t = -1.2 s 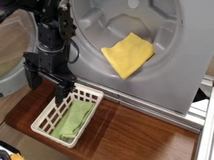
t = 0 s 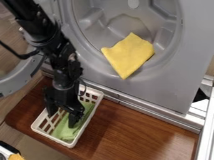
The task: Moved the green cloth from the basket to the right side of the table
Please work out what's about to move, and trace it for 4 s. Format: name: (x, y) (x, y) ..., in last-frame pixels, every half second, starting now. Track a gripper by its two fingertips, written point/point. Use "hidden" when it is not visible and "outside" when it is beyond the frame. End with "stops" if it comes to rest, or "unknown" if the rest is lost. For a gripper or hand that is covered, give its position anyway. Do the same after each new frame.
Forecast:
green cloth: (73, 120) (71, 116) (69, 111) (67, 107) (89, 118) (117, 134) (135, 144) (138, 144) (140, 144)
black robot gripper: (50, 117)/(71, 127) (52, 113)/(67, 121) (53, 109)/(64, 114) (54, 105)/(60, 108) (81, 117)/(86, 119) (114, 132)/(119, 136) (132, 141)/(141, 147) (129, 140)/(147, 150) (127, 139)/(150, 152)

